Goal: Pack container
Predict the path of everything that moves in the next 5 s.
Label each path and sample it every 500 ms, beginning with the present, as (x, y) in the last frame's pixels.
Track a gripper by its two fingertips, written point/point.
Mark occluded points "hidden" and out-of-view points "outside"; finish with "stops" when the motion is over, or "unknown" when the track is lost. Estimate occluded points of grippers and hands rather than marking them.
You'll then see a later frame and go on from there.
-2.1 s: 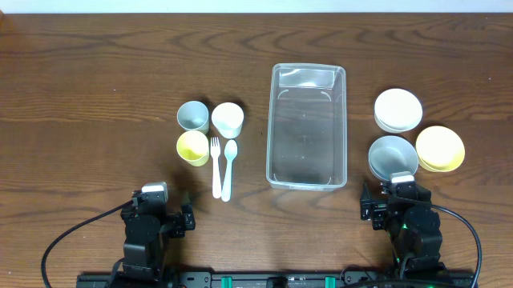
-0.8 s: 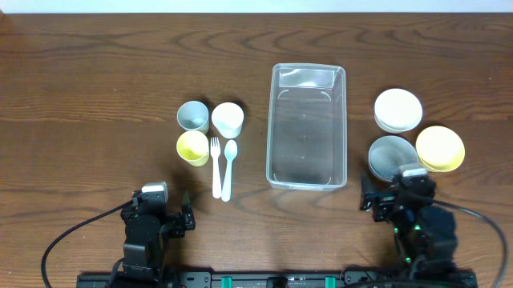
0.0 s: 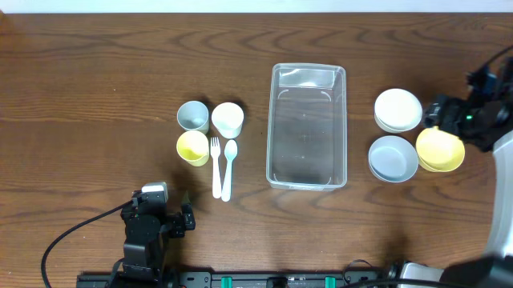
yellow bowl: (440, 149) (440, 149) (440, 149) (442, 150) (450, 139) (421, 98) (310, 88) (307, 101) stops
robot's right gripper: (426, 115)/(467, 130) (446, 142)/(479, 164) (454, 158)/(475, 176) (459, 159)/(476, 173) (463, 168)/(463, 168) (441, 96)/(441, 96) (328, 93)/(328, 93) (322, 100)/(332, 101) (344, 72)/(370, 75) (424, 110)/(447, 121) (404, 122)/(415, 128)

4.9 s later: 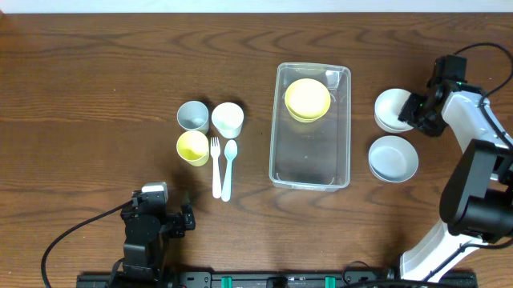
white bowl: (397, 110) (400, 104) (354, 61) (301, 84) (308, 90) (308, 94) stops
grey-blue bowl: (393, 159) (393, 159) (393, 159) (393, 159) (393, 159) (393, 159) (393, 159) (391, 162) (388, 133) (340, 78) (305, 92)
robot's right gripper: (405, 118)/(421, 126) (412, 126)/(412, 126) (373, 64)/(373, 64) (322, 87)/(322, 87) (329, 96)/(329, 96) (347, 72)/(361, 75) (410, 139)/(438, 153) (404, 173)/(418, 183) (425, 138)/(425, 138) (344, 83)/(344, 83) (322, 96)/(323, 96)

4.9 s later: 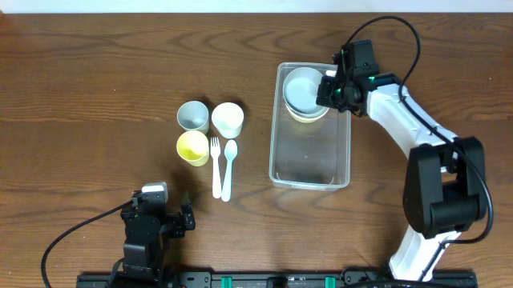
yellow cup: (193, 148) (193, 148) (193, 148) (193, 148) (193, 148) (193, 148) (193, 148) (194, 149) (194, 140) (250, 132) (292, 137)
robot's left gripper: (145, 195)/(185, 193) (145, 195)/(185, 193) (143, 195)/(184, 193) (167, 186)/(204, 189) (162, 161)/(203, 162) (186, 151)/(219, 149) (166, 147)/(201, 143) (175, 153)/(188, 150) (176, 147)/(176, 147) (250, 119)/(251, 120) (284, 133)/(285, 133)
robot's right gripper: (323, 96)/(323, 96) (318, 87)/(333, 91) (426, 90)/(464, 112) (443, 107)/(479, 133) stops

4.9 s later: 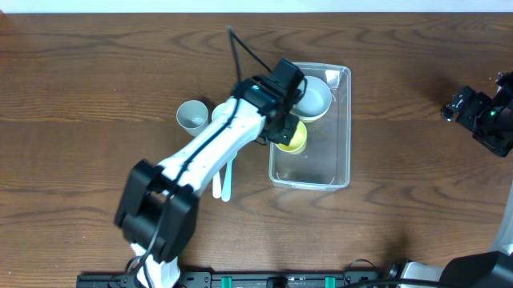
yellow cup: (291, 137) (298, 136) (302, 136) (302, 136) (302, 136) (302, 136) (302, 136) (302, 138) (302, 141) (305, 137) (308, 134)
grey-blue cup: (193, 118) (193, 118) (193, 118) (193, 118) (195, 120) (207, 123) (262, 123) (295, 129) (303, 138) (307, 133) (310, 129)
robot's left gripper: (280, 133)/(281, 133) (286, 130)/(288, 130) (277, 106)/(294, 115) (192, 88)/(215, 92) (173, 120)/(194, 117) (181, 127)/(182, 127) (237, 93)/(237, 94) (290, 137)/(290, 137) (290, 133)/(291, 134) (284, 118)/(296, 126) (241, 74)/(272, 88)

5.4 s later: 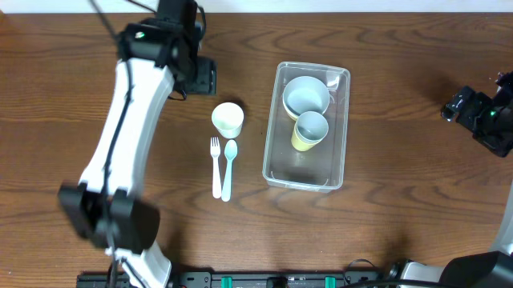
white cup: (228, 120) (228, 120) (227, 113) (247, 113) (300, 125) (311, 128) stops
robot's left gripper: (179, 84)/(210, 86) (199, 117)/(219, 117) (213, 122)/(214, 122) (247, 96)/(248, 96) (299, 115)/(300, 116) (281, 117)/(299, 132) (232, 94)/(264, 110) (182, 128)/(213, 130) (195, 165)/(217, 166) (200, 164)/(220, 165) (209, 170)/(211, 170)

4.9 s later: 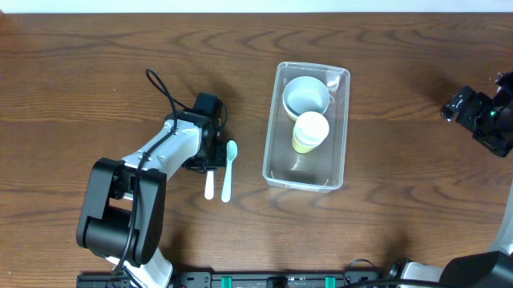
white plastic fork: (211, 168) (221, 131) (283, 149) hidden (315, 173) stops
light blue plastic spoon: (228, 170) (228, 170) hidden (228, 170) (228, 170) (228, 170) (228, 170) (228, 170) (227, 172) (227, 167) (254, 131)
robot's left gripper: (210, 166)/(212, 166) (213, 129)/(215, 130) (289, 138)/(290, 139) (309, 173)/(309, 176) (311, 145)/(308, 184) (238, 121)/(261, 161) (197, 145)/(231, 151) (208, 166)/(233, 171) (225, 166)/(236, 167) (217, 162)/(218, 163) (274, 138)/(275, 139)

